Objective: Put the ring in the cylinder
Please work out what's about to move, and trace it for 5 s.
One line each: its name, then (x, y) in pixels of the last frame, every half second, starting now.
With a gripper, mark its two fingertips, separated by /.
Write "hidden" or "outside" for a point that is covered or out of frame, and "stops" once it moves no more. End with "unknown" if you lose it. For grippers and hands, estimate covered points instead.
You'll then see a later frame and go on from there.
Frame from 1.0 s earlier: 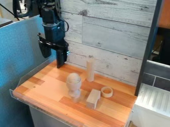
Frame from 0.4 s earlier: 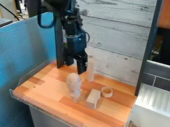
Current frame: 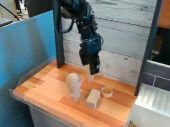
wooden ring: (107, 92) (107, 92) (107, 92) (107, 92) (107, 92) (109, 81) (103, 64) (90, 56) (83, 56) (84, 58) (88, 56)
black robot gripper: (85, 64)/(94, 74) (94, 72)/(102, 82) (102, 80)/(111, 91) (106, 85)/(114, 95) (105, 86)/(113, 95) (107, 75)/(115, 83) (101, 59)/(110, 66) (87, 51)/(97, 57) (79, 52)/(89, 57) (81, 54)/(90, 59) (84, 52)/(94, 57)

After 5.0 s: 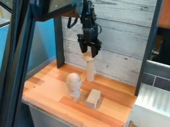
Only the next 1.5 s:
wooden ring: (88, 56) (90, 57) (90, 57) (91, 70)
black robot gripper: (84, 52)/(94, 57) (86, 52)/(96, 57) (86, 53)/(96, 58) (86, 57)/(97, 62)

